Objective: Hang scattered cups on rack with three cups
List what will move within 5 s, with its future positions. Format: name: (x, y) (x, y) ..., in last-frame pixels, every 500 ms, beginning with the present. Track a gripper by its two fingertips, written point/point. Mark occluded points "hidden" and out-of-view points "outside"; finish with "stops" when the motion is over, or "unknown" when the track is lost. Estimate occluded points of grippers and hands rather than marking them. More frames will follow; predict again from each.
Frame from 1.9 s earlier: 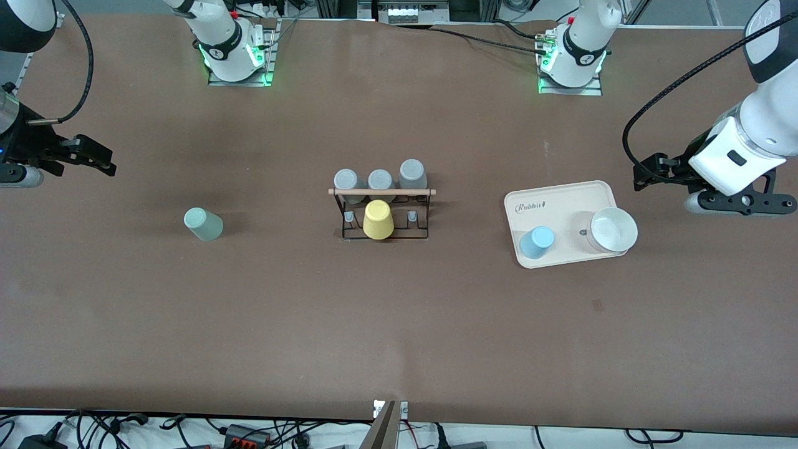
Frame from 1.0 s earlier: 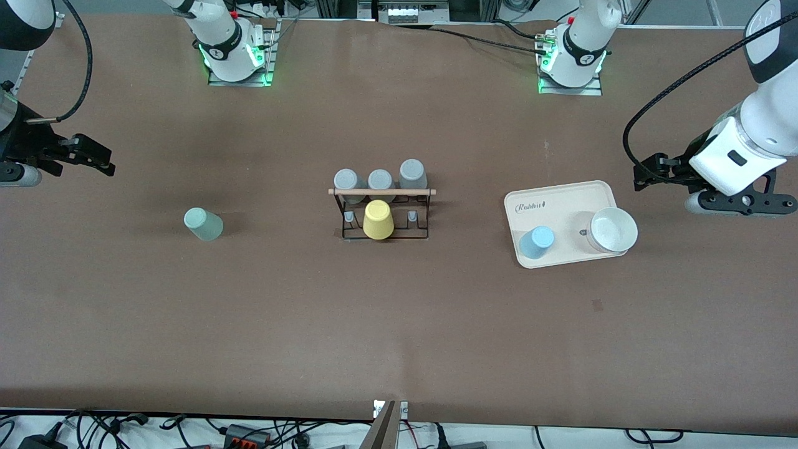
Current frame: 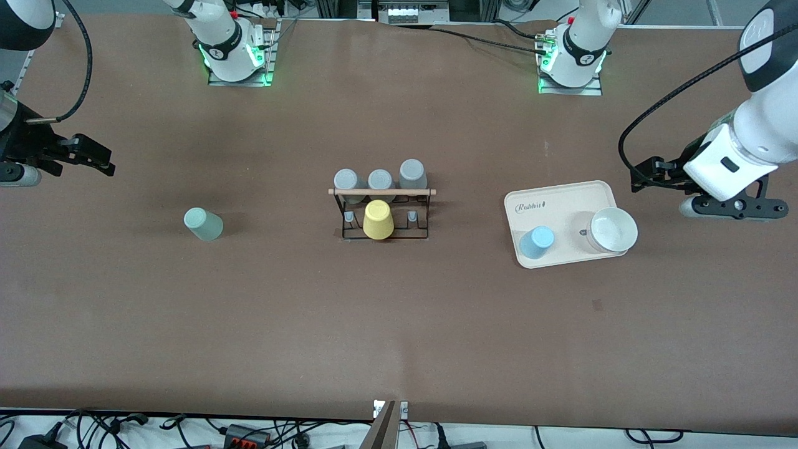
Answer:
light blue cup: (537, 242) (537, 242) (537, 242) (537, 242) (537, 242) (537, 242) (536, 245) (506, 239) (457, 225) (419, 216) (415, 220)
robot's left gripper: (633, 188)/(682, 191) (592, 207)/(635, 212) (553, 232)/(590, 238) (538, 225)/(574, 231) (529, 229)/(564, 236) (528, 233)/(560, 239) (532, 239)/(554, 243) (511, 230)/(535, 235) (443, 214)/(468, 212) (405, 210)/(430, 205) (408, 215)/(432, 211)

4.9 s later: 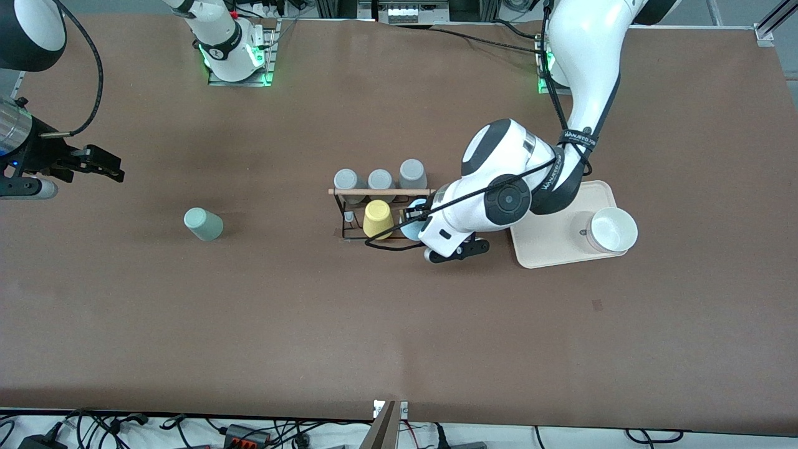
pale green cup: (203, 223) (203, 223) (203, 223) (203, 223) (203, 223) (203, 223) (203, 223) (227, 224) (260, 225) (296, 222) (327, 216)
robot's left gripper: (408, 214)/(432, 210) (430, 233)/(469, 227) (549, 228)/(590, 214) (596, 193)/(642, 179) (596, 180)/(642, 171) (595, 173)/(641, 165) (599, 176)/(646, 172) (600, 169)/(647, 169) stops
robot's right gripper: (73, 178)/(120, 178) (80, 181)/(126, 180) (113, 200)/(156, 198) (150, 221)/(188, 218) (170, 221)/(205, 219) (175, 222)/(208, 221) (178, 221)/(209, 220) (181, 224)/(203, 223) (202, 228)/(228, 223) (280, 212)/(307, 209) (307, 200)/(334, 201)

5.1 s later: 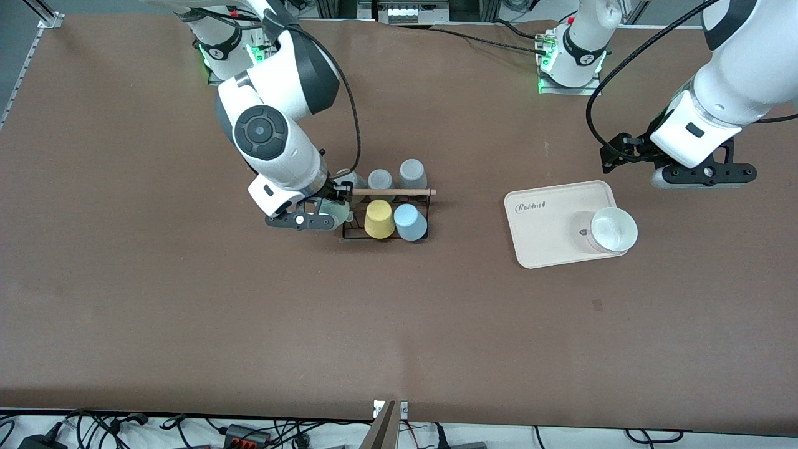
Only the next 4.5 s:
pale green cup: (334, 215) (344, 221) (351, 224) stops
robot's right gripper: (313, 199)/(340, 201) (324, 208)/(350, 210) (333, 214)/(359, 216) (339, 218)/(363, 221) (329, 219)/(366, 225) (243, 239)/(283, 248) (142, 249)/(186, 255) (53, 229)/(103, 232) (45, 208)/(96, 209) (68, 186)/(114, 186)

